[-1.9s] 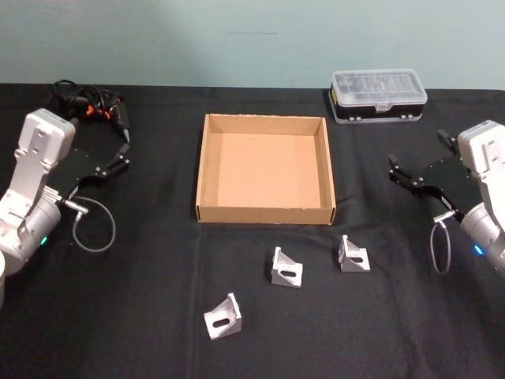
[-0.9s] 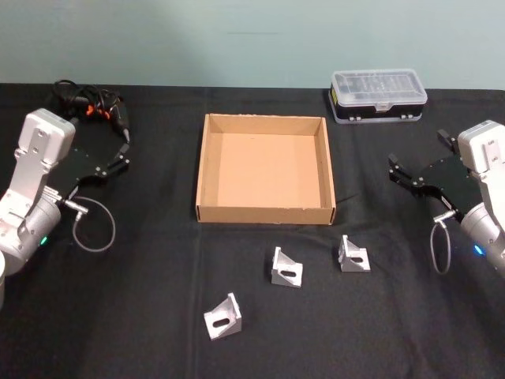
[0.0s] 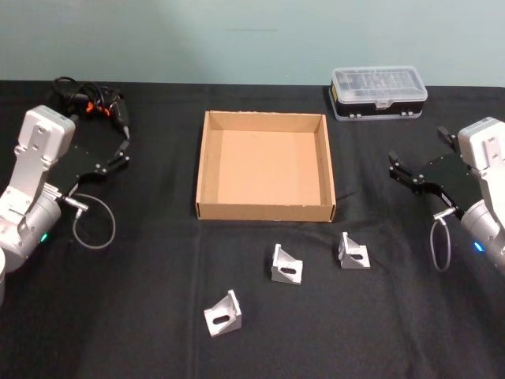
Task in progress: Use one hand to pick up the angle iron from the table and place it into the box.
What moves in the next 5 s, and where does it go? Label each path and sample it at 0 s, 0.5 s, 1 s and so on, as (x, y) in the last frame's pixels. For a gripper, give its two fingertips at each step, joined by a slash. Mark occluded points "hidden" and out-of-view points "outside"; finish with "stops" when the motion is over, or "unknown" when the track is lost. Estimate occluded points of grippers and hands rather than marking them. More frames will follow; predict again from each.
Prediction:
silver angle bracket: (353, 254) (353, 254) (353, 254) (353, 254) (353, 254) (353, 254) (353, 254) (353, 254) (353, 254) (353, 254) (356, 244)
robot's right gripper: (393, 158)/(439, 134) (394, 152)/(439, 125) (392, 157)/(431, 116) (381, 204)/(402, 154) (373, 256)/(379, 205) (363, 268)/(365, 217) (353, 273)/(354, 224) (348, 272)/(349, 226) (342, 272)/(343, 228) (338, 272)/(338, 229) (334, 266)/(333, 241)

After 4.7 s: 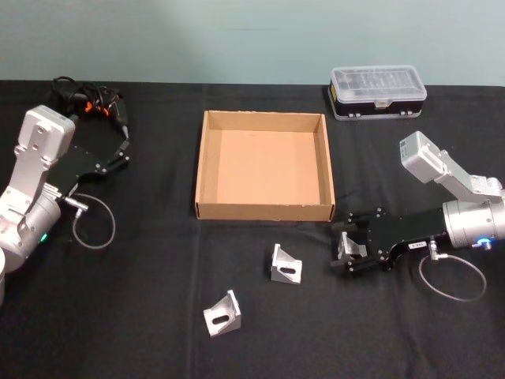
silver angle bracket: (353, 254) (357, 237) (360, 219) (353, 180) (320, 132) (286, 129) (275, 138) (267, 147) stops
robot's right gripper: (336, 269)/(336, 232) (333, 264)/(333, 244) (339, 253)/(339, 232) (335, 191)/(340, 170) (298, 131)/(307, 112) (254, 139)/(262, 121) (247, 147)/(255, 130) (245, 154)/(257, 128) (252, 142)/(274, 105) (291, 128)/(322, 91) (303, 168)/(330, 126)

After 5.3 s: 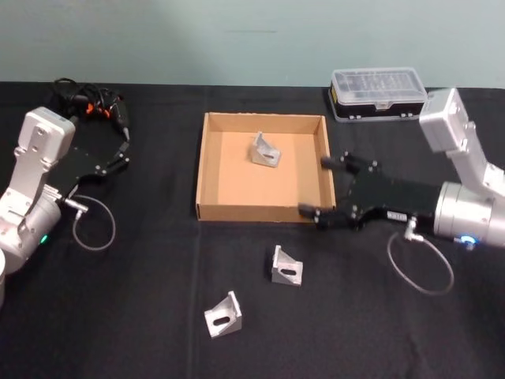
silver angle bracket: (286, 268) (286, 268) (286, 268) (286, 268) (286, 268) (286, 268) (287, 265) (289, 222) (295, 167) (292, 165) (288, 178)
robot's right gripper: (302, 208)/(324, 163) (290, 262)/(305, 214) (286, 276)/(299, 230) (278, 285)/(289, 238) (268, 286)/(278, 239) (263, 283)/(271, 244) (266, 274)/(270, 252) (266, 236)/(272, 213) (276, 163)/(287, 143) (271, 168)/(281, 149) (272, 178)/(285, 155)

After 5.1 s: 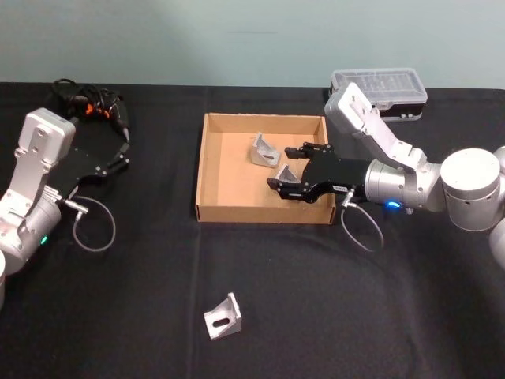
silver angle bracket: (223, 317) (223, 317) (223, 317) (223, 317) (223, 317) (223, 317) (223, 317) (223, 317) (223, 317) (223, 316) (228, 259)
robot's right gripper: (272, 182)/(287, 154) (273, 169)/(297, 129) (276, 200)/(287, 148) (272, 292)/(266, 233) (260, 330)/(251, 272) (249, 335)/(239, 278) (238, 331)/(229, 277) (233, 337)/(223, 282) (228, 331)/(221, 293) (226, 322)/(222, 297) (228, 250)/(227, 224)

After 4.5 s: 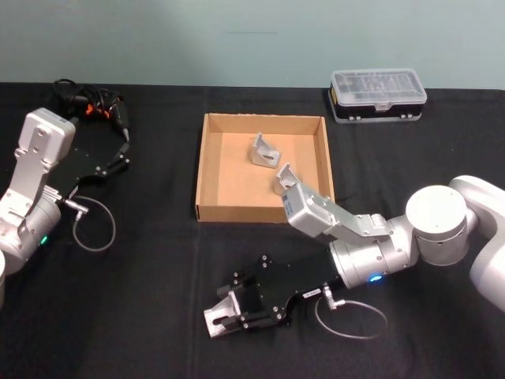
silver angle bracket: (223, 316) (228, 259) (232, 202) (236, 158) (234, 168) (244, 183) stops
robot's right gripper: (226, 322)/(222, 297) (228, 250)/(227, 224) (238, 167)/(246, 146) (230, 162)/(241, 144) (228, 170)/(240, 153) (229, 175)/(247, 150) (234, 159)/(264, 121) (295, 126)/(336, 95) (362, 134)/(410, 112) (370, 147)/(419, 128) (368, 146)/(417, 126)

